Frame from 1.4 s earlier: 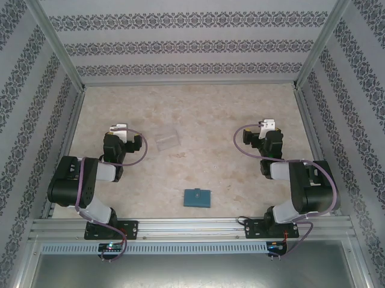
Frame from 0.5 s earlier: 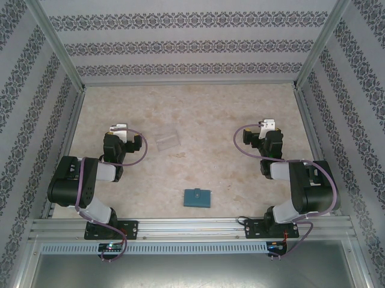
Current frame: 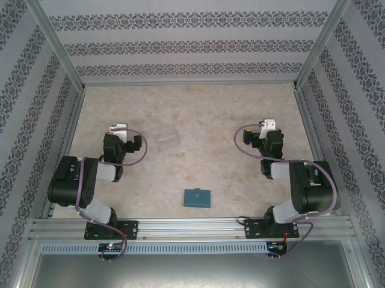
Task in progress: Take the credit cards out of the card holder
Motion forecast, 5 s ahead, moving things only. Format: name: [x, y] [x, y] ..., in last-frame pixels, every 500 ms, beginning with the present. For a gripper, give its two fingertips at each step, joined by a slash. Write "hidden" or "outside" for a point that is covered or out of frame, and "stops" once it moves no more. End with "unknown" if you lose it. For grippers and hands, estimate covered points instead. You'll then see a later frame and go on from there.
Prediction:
clear acrylic card stand: [167, 138] [167, 138] [167, 138] [167, 138] [167, 138] [167, 138] [167, 137] [169, 134] [183, 132] [189, 132] [189, 132]
robot's left gripper: [116, 132]/[137, 133] [116, 132]/[136, 134] [107, 125]/[130, 124] [112, 133]/[132, 127] [135, 139]/[148, 134] [148, 136]/[154, 133] [152, 137]/[155, 135] [155, 133]/[155, 133] [171, 127]/[171, 127] [178, 127]/[178, 127] [177, 127]/[179, 126]
robot's right gripper: [249, 129]/[270, 129] [248, 127]/[268, 126] [237, 128]/[258, 125] [230, 129]/[251, 125] [232, 131]/[252, 131] [232, 133]/[253, 132] [233, 133]/[254, 132] [235, 133]/[256, 132] stops

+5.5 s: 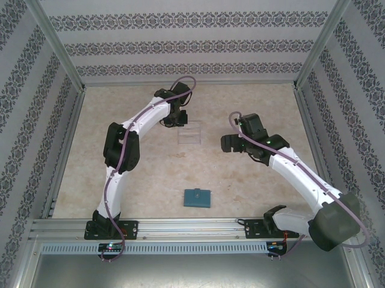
teal card holder: [197, 198] [197, 198] [197, 198] [197, 198] [197, 198] [197, 198] [193, 190] [191, 180] [192, 169] stops
robot's left gripper: [177, 125]/[179, 125] [171, 140]/[174, 140] [174, 168]/[176, 168] [165, 173]/[168, 173] [150, 167]/[154, 166] [150, 167]/[154, 166] [150, 168]/[154, 167] [150, 167]/[154, 166] [151, 169]/[154, 168] [153, 168]/[157, 167] [162, 168]/[166, 167]
robot's right gripper: [226, 142]/[246, 140] [208, 166]/[226, 162] [203, 193]/[219, 186] [196, 207]/[201, 185] [200, 209]/[198, 188] [199, 210]/[198, 189] [196, 205]/[197, 189] [189, 183]/[197, 173] [188, 171]/[200, 169] [185, 168]/[200, 167] [184, 161]/[203, 161]

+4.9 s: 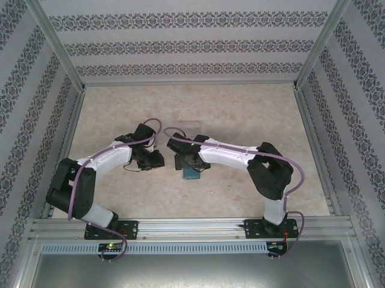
robot's left gripper: [159, 167]/[162, 166] [182, 166]/[182, 166] [187, 166]/[187, 166] [187, 166]/[187, 166] [187, 167]/[187, 167] [187, 167]/[187, 167] [187, 167]/[187, 167] [185, 167]/[185, 167] [182, 166]/[186, 165] [184, 165]/[193, 165] [187, 164]/[197, 164]
robot's right gripper: [183, 164]/[202, 163] [198, 161]/[210, 161] [195, 164]/[203, 165] [193, 165]/[201, 165] [194, 165]/[200, 165] [196, 164]/[198, 164] [200, 163]/[203, 163] [207, 166]/[211, 166] [209, 167]/[211, 167] stops

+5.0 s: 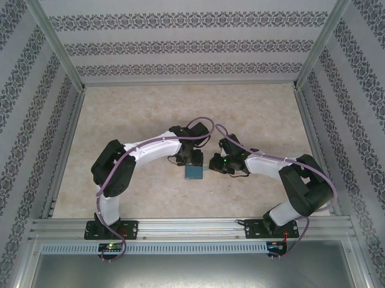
robot's left gripper: [187, 164]/[198, 165] [188, 165]/[202, 167] [186, 166]/[202, 169] [185, 165]/[200, 168] [183, 162]/[198, 165] [181, 162]/[197, 166] [177, 161]/[193, 165] [167, 161]/[184, 164] [163, 160]/[181, 161] [170, 160]/[187, 161] [180, 162]/[200, 164]

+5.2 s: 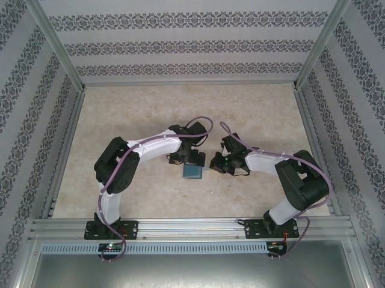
robot's left gripper: [179, 163]/[199, 165] [176, 156]/[192, 158] [170, 160]/[186, 161] [181, 163]/[201, 166] [180, 161]/[198, 164] [181, 160]/[194, 163] [178, 158]/[186, 159] [177, 160]/[195, 162] [179, 163]/[199, 166] [180, 161]/[194, 163] [178, 162]/[186, 163]

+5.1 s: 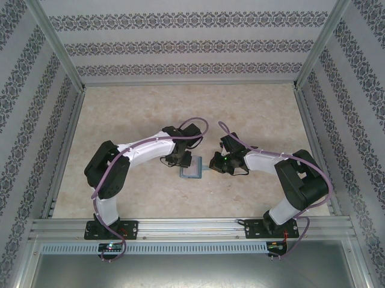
teal card holder: [191, 167] [187, 167] [186, 167] [182, 168] stops
robot's left gripper: [176, 163]/[183, 165] [174, 166]/[175, 166] [169, 171]/[176, 170] [162, 171]/[171, 171] [159, 172]/[168, 172] [158, 170]/[165, 172] [156, 170]/[163, 172] [163, 159]/[168, 159] [170, 161]/[173, 161] [168, 167]/[171, 167] [172, 166]/[176, 163]
robot's right gripper: [211, 168]/[211, 168] [209, 168]/[212, 169] [209, 162]/[215, 163] [201, 163]/[206, 163] [202, 167]/[206, 168] [200, 167]/[204, 167] [200, 167]/[204, 167] [199, 167]/[203, 168] [190, 162]/[197, 163] [187, 164]/[197, 165] [189, 165]/[197, 166]

